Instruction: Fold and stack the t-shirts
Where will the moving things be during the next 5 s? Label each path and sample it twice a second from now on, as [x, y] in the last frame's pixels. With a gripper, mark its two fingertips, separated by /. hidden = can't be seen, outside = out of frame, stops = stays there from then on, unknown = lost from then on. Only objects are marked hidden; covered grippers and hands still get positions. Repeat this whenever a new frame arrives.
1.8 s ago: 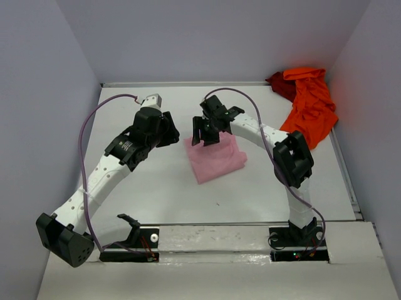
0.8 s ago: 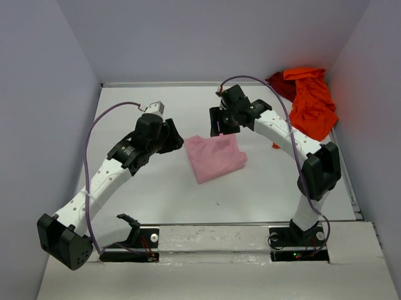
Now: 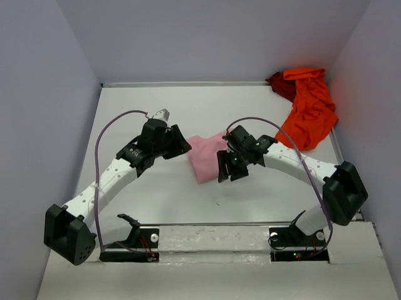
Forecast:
left gripper: [191, 147]/[187, 152] [189, 149]/[185, 154] [187, 151]/[183, 156] [182, 154]/[179, 159] [179, 157]/[176, 163] [180, 160]/[175, 166] [180, 165]/[176, 171] [182, 164]/[182, 169] [187, 155]/[189, 161] [188, 152]/[186, 158] [187, 152]/[181, 159]
right gripper: [219, 182]/[231, 181] [218, 184]/[225, 186] [215, 188]/[220, 189] [209, 193]/[214, 186] [204, 188]/[208, 185] [203, 180]/[206, 182] [205, 174]/[208, 176] [206, 170]/[210, 172] stops

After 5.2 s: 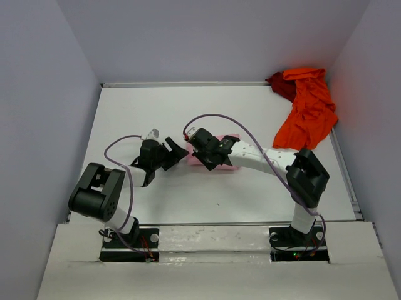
folded pink t-shirt: [214, 151] [214, 151] [214, 151] [213, 151] [212, 150] [212, 150] [212, 150] [212, 150] [214, 151] [211, 149] [194, 116]
left gripper: [189, 152]/[180, 160] [190, 151]/[182, 161] [191, 146]/[185, 155] [191, 148]/[184, 156] [191, 150]/[183, 158] [190, 151]/[182, 159] [190, 150]/[184, 159] [189, 148]/[185, 158] [194, 150]/[191, 154] [197, 142]/[195, 144] [180, 109]/[179, 112]
right gripper: [207, 169]/[211, 170] [207, 169]/[211, 170] [208, 170]/[211, 172] [207, 168]/[210, 170] [206, 167]/[209, 169] [206, 165]/[209, 167] [206, 165]/[209, 167] [206, 165]/[209, 167] [207, 167]/[211, 169] [210, 179]/[219, 174] [209, 189]/[219, 184]

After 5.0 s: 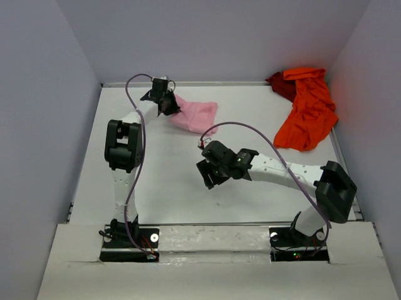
folded pink t-shirt: [194, 116] [173, 103] [149, 100] [135, 102] [132, 104] [130, 104] [130, 104] [130, 104] [131, 104] [134, 104] [141, 106]
left gripper: [180, 109]/[179, 112] [163, 98]/[161, 100] [144, 95]/[141, 98] [114, 98]/[134, 97] [123, 102]/[152, 102] [148, 108]/[179, 112] [138, 108]/[165, 110] [133, 106]/[158, 107] [130, 103]/[153, 104] [131, 102]/[153, 102] [139, 105]/[159, 104]
right gripper: [209, 189]/[219, 184] [216, 197]/[225, 194] [218, 200]/[228, 197] [219, 201]/[229, 198] [218, 199]/[228, 197] [221, 198]/[231, 195] [230, 202]/[241, 200] [231, 202]/[242, 199] [227, 198]/[238, 195] [222, 193]/[234, 190] [217, 184]/[229, 181]

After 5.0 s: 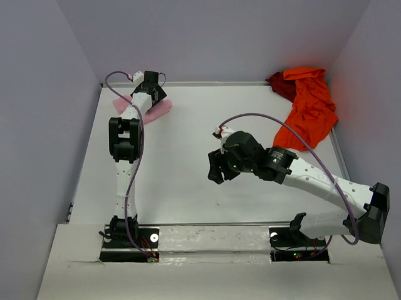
folded pink t-shirt: [142, 106] [150, 112] stops
left gripper: [139, 105]/[159, 104] [148, 109]/[169, 108] [136, 95]/[159, 94] [122, 100]/[144, 100] [130, 108]/[149, 107] [134, 108]/[150, 107] [117, 104]/[136, 102] [112, 105]/[131, 103] [116, 104]/[135, 102] [119, 103]/[139, 102] [132, 108]/[149, 108]
right gripper: [217, 183]/[229, 180] [218, 179]/[229, 176] [217, 179]/[228, 175] [218, 178]/[229, 174] [221, 178]/[232, 174] [226, 180]/[237, 176] [226, 182]/[238, 178] [222, 181]/[234, 177] [220, 179]/[232, 174] [221, 177]/[233, 174] [225, 179]/[236, 175]

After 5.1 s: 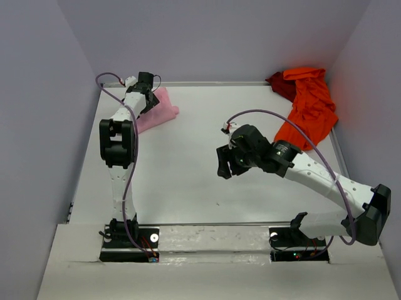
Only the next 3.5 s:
folded pink t-shirt: [150, 111] [149, 109] [136, 104] [126, 103] stops
left gripper: [134, 108]/[150, 109] [133, 107]/[148, 107] [115, 105]/[130, 104] [103, 103]/[120, 101] [117, 96]/[139, 88] [144, 97]/[165, 88] [163, 119]/[174, 118] [182, 142]/[184, 148]
right gripper: [225, 179]/[237, 175] [226, 178]/[238, 174] [224, 177]/[236, 172] [221, 177]/[233, 172] [221, 177]/[233, 172] [224, 171]/[236, 167] [226, 159]/[238, 158] [228, 147]/[240, 148]

